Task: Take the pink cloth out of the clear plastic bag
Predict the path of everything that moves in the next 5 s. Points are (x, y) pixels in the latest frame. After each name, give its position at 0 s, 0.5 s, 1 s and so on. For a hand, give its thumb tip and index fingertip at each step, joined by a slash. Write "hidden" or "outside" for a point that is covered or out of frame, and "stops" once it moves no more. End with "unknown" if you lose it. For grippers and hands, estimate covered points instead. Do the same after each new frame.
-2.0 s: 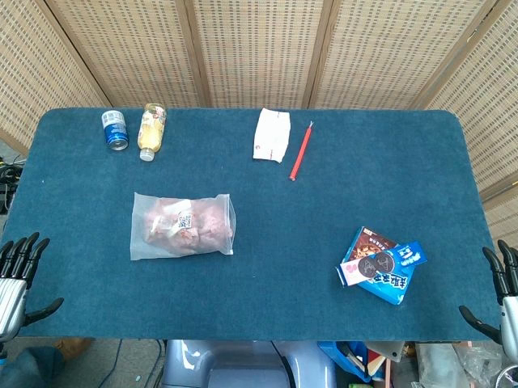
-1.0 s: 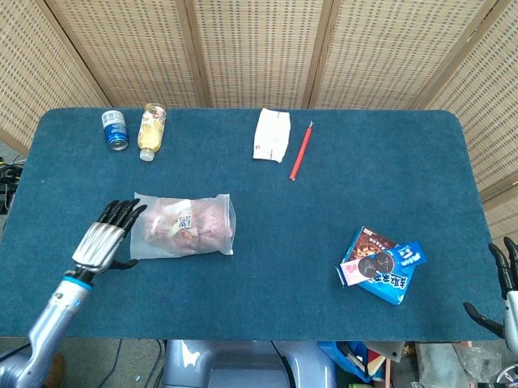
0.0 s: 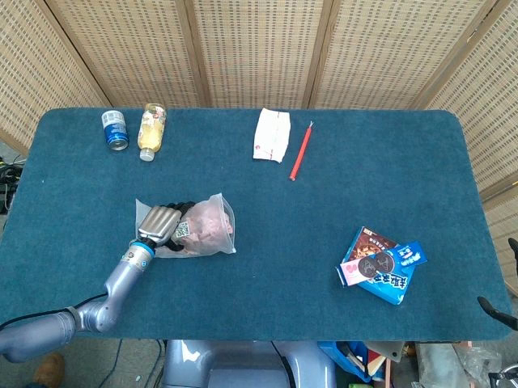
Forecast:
clear plastic bag: (188, 227) (198, 218) (232, 209) (275, 209) (285, 209) (294, 211) (296, 209) (300, 213) stops
pink cloth: (195, 227) (206, 215) (241, 210) (285, 210) (296, 209) (304, 212) (307, 210) (310, 216) stops
left robot hand: (183, 247)/(194, 205) (190, 237)/(198, 199) (213, 230)/(226, 192) (251, 227)/(270, 189) (261, 226)/(281, 188) (267, 228)/(289, 189) (270, 226)/(290, 187) (273, 230)/(295, 190) (274, 230)/(297, 189) stops
right robot hand: (478, 297)/(509, 238) (464, 289)/(486, 228) (438, 266)/(453, 206) (395, 239)/(394, 198) (364, 239)/(360, 202) (348, 238)/(345, 201) (334, 242)/(331, 209) (327, 241)/(321, 206) (325, 246)/(316, 200) (324, 245)/(315, 199) (324, 242)/(313, 203)

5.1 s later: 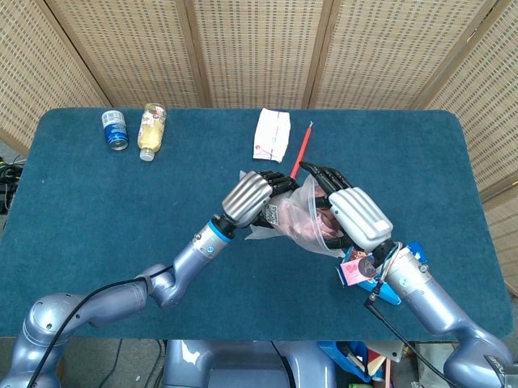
clear plastic bag: (298, 213) (295, 213) (290, 207) (289, 230) (289, 228) (302, 259) (299, 253) (297, 236) (294, 240) (290, 245) (290, 245)
pink cloth: (308, 216) (306, 214) (303, 209) (303, 235) (304, 233) (310, 254) (308, 249) (307, 235) (303, 239) (299, 242) (299, 242)
left robot hand: (274, 227)/(299, 187) (273, 227)/(299, 185) (264, 221)/(295, 168) (253, 214)/(267, 160) (241, 216)/(256, 159) (226, 237)/(243, 201) (229, 256)/(248, 221) (228, 274)/(244, 237) (236, 271)/(248, 233) (251, 273)/(259, 234) (252, 267)/(258, 238)
right robot hand: (324, 241)/(312, 204) (323, 241)/(312, 205) (318, 242)/(319, 217) (318, 244)/(319, 221) (316, 245)/(317, 223) (309, 249)/(308, 226) (308, 247)/(308, 223) (309, 240)/(310, 217) (306, 239)/(306, 216) (301, 242)/(302, 219) (298, 244)/(299, 220)

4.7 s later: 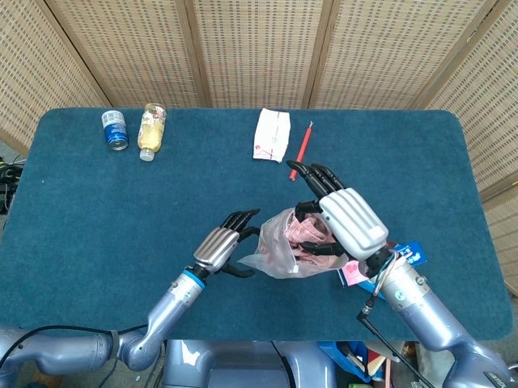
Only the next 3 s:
clear plastic bag: (291, 246) (289, 244) (288, 243) (279, 236) (203, 206) (135, 188) (116, 192)
pink cloth: (299, 243) (298, 242) (296, 243) (292, 236) (281, 220) (279, 212) (287, 216)
left robot hand: (254, 272)/(261, 234) (250, 263)/(256, 240) (246, 253)/(252, 240) (230, 237)/(236, 224) (151, 206)/(155, 192) (81, 185)/(83, 171) (61, 184)/(63, 171)
right robot hand: (299, 243)/(300, 220) (297, 244)/(298, 221) (297, 243)/(298, 220) (303, 237)/(304, 213) (325, 222)/(329, 201) (343, 211)/(349, 192) (347, 209)/(353, 191)

